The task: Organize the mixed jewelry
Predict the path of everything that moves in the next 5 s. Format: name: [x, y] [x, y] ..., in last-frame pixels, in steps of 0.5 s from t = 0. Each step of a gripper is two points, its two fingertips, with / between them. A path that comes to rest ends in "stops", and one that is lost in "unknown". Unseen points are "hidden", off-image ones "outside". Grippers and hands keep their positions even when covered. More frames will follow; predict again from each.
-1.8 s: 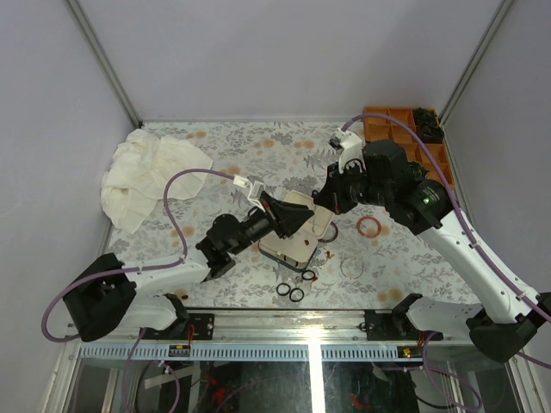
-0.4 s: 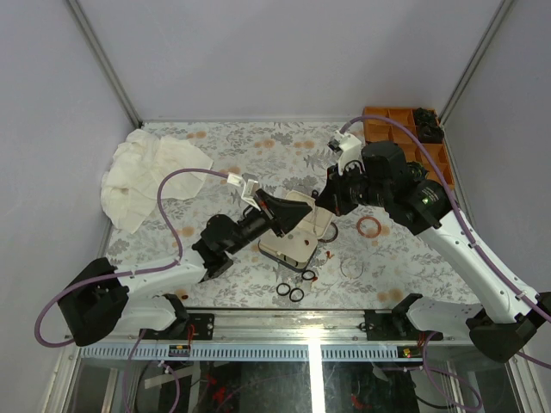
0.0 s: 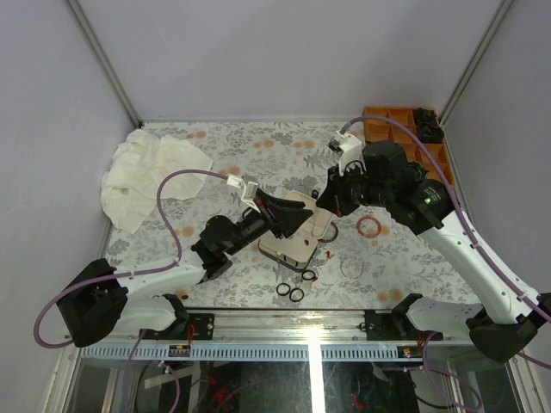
thin silver necklace: [314, 221] [314, 220] [313, 220] [313, 220] [313, 219] [310, 224] [307, 232] [306, 235] [307, 227] [307, 218] [305, 211]
robot's left gripper: [305, 201]/[311, 206] [308, 205]/[314, 210] [312, 206]/[315, 208] [314, 206]/[314, 207] [306, 200]/[307, 201] [304, 202]/[304, 202] [299, 213]/[299, 213] [299, 217]/[299, 217] [301, 203]/[301, 204] [301, 191]/[301, 191] [294, 185]/[294, 185]
robot's right gripper: [317, 202]/[317, 202] [316, 201]/[316, 201] [316, 201]/[316, 201] [316, 201]/[316, 201] [317, 200]/[317, 200] [316, 202]/[316, 202] [311, 215]/[311, 215] [310, 217]/[310, 217] [313, 211]/[313, 211] [310, 198]/[310, 198] [307, 198]/[307, 198]

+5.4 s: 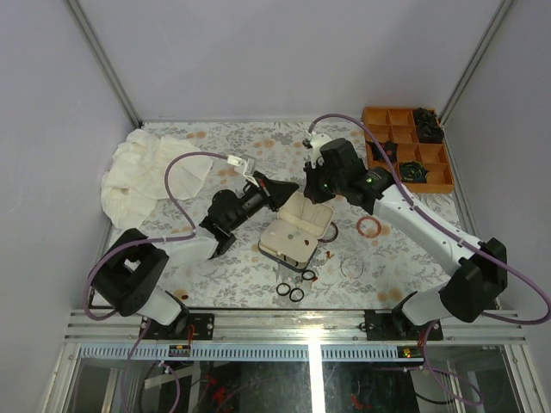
robot's left gripper: [295, 180]/[295, 180] [292, 178]/[293, 178] [294, 175]/[294, 175] [293, 172]/[293, 172] [293, 173]/[293, 173] [294, 175]/[294, 175] [294, 177]/[294, 177] [294, 181]/[294, 181] [286, 182]/[286, 182] [274, 180]/[274, 180] [270, 180]/[270, 180]
robot's right gripper: [306, 193]/[306, 193] [306, 191]/[306, 191] [308, 187]/[308, 187] [307, 182]/[307, 182] [305, 185]/[305, 185] [306, 190]/[306, 190] [310, 198]/[310, 198] [314, 202]/[314, 202] [306, 190]/[306, 190] [301, 189]/[301, 189] [296, 182]/[296, 182]

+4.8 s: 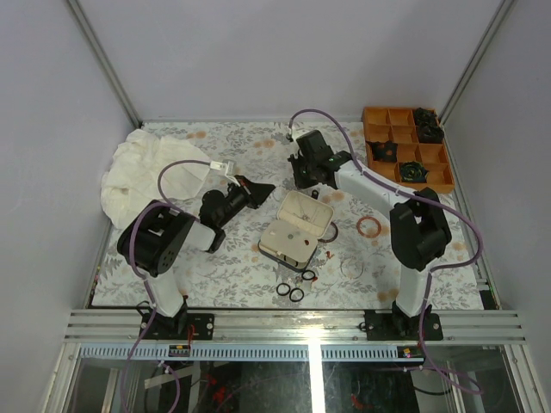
thin silver necklace: [295, 200] [295, 200] [296, 200] [296, 200] [295, 201] [296, 204] [297, 208] stops
robot's right gripper: [297, 183]/[297, 183] [297, 183]/[297, 183] [299, 181]/[299, 181] [297, 184]/[297, 184] [291, 184]/[291, 184] [293, 196]/[293, 196] [292, 200]/[292, 200] [293, 206]/[293, 206] [295, 202]/[295, 202] [295, 203]/[301, 201] [310, 192]/[321, 189]

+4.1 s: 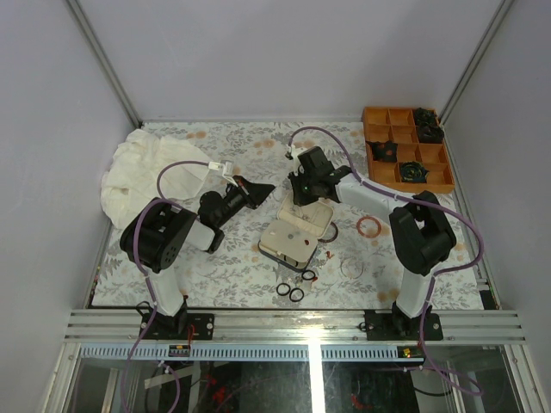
robot's right gripper: [295, 202]/[296, 202] [296, 202]/[302, 200] [312, 191]/[323, 188] [311, 194]/[319, 192] [312, 192]/[317, 191] [314, 191]/[314, 191] [312, 186]/[312, 186] [310, 188]/[310, 188] [308, 189]/[308, 189] [305, 191]/[305, 191] [303, 193]/[303, 193]

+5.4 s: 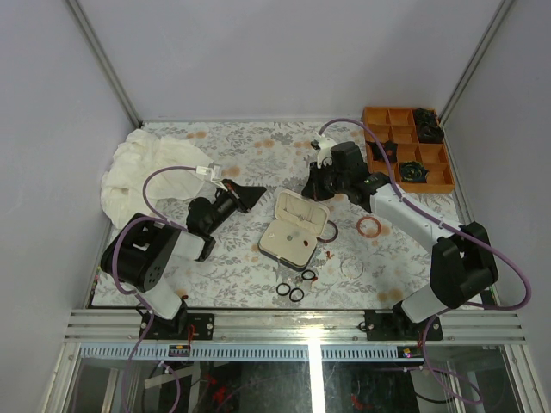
robot's left gripper: [261, 182]/[261, 182] [260, 182]/[260, 182] [260, 181]/[260, 181] [259, 182]/[259, 182] [258, 181]/[258, 181] [270, 205]/[270, 205] [274, 215]/[274, 215] [276, 219]/[276, 219] stops
robot's right gripper: [303, 193]/[303, 193] [306, 192]/[306, 192] [307, 195]/[307, 195] [309, 196]/[309, 196] [310, 195]/[310, 195] [314, 197]/[314, 197] [314, 198]/[316, 197] [313, 198]/[320, 196] [302, 205]/[305, 204] [296, 220]/[300, 218] [301, 227]/[307, 224]

